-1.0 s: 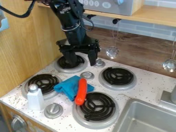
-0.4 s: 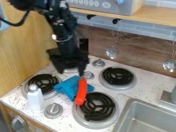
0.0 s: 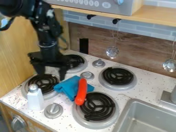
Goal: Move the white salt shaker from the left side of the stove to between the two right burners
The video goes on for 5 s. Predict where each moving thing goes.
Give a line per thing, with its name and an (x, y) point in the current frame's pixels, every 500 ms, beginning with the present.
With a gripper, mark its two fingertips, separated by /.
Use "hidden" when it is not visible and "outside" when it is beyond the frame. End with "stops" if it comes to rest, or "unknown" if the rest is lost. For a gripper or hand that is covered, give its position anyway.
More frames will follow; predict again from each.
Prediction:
white salt shaker: (35, 98) (35, 98) (35, 98) (35, 98) (35, 98) (35, 98) (35, 98) (41, 93) (46, 88) (69, 77) (102, 77)
black robot gripper: (41, 77)/(62, 80) (28, 82)/(49, 85) (20, 86)/(41, 88) (20, 87)/(40, 89) (22, 88)/(42, 90) (24, 91)/(43, 93) (24, 94)/(43, 96) (30, 89)/(47, 91) (36, 84)/(52, 86) (61, 73)/(75, 75) (94, 74)/(108, 75)

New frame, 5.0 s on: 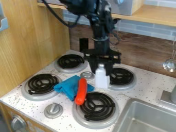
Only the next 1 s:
white salt shaker: (102, 77) (113, 86) (122, 86)
black robot gripper: (94, 74)/(108, 75) (106, 82)/(119, 85) (115, 83)/(128, 85)

